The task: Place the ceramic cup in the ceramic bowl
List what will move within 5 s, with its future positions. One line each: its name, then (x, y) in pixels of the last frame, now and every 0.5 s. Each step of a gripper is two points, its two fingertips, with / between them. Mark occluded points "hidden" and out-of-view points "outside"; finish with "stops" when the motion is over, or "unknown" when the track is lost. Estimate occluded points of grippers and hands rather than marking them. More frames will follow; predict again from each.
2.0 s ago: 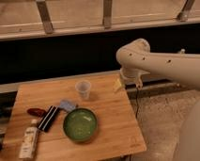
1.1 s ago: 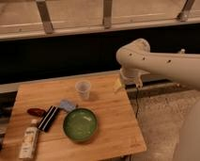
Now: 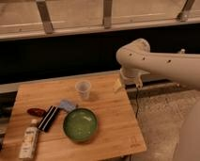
translucent white cup: (83, 90) (83, 90) (83, 90) (83, 90) (83, 90) (83, 90) (83, 90) (84, 90) (83, 91) (80, 91) (77, 91)
robot's right gripper: (116, 92)/(137, 84) (114, 90)/(135, 83) (100, 84)/(121, 76) (100, 85)/(120, 77) (86, 87)/(104, 77) (79, 88)/(97, 79) (81, 87)/(99, 78) (85, 84)/(101, 77) (84, 89)/(100, 83) (77, 92)/(86, 88) (81, 89)/(82, 88)

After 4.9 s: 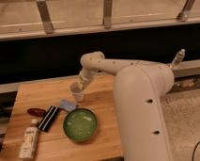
translucent white cup: (77, 91) (78, 89) (83, 80) (91, 77) (87, 89) (85, 100) (86, 100) (82, 105) (79, 113) (78, 115) (79, 114)
robot's right gripper: (80, 89)/(82, 88) (81, 87)/(82, 86) (87, 79)/(88, 79) (94, 76)/(95, 76) (91, 87)/(92, 87) (90, 98)/(91, 97) (90, 98)/(91, 97) (85, 102)/(86, 102) (82, 111)/(83, 110) (80, 114)/(81, 113) (83, 110)/(84, 110)

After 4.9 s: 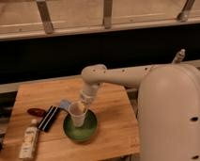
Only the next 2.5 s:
translucent white cup: (78, 114) (82, 114) (83, 116) stops
robot's right gripper: (82, 111)/(83, 110) (83, 112)/(88, 109) (79, 115)/(93, 106) (78, 115)/(93, 106) (80, 109)/(95, 100) (90, 97)/(107, 89)

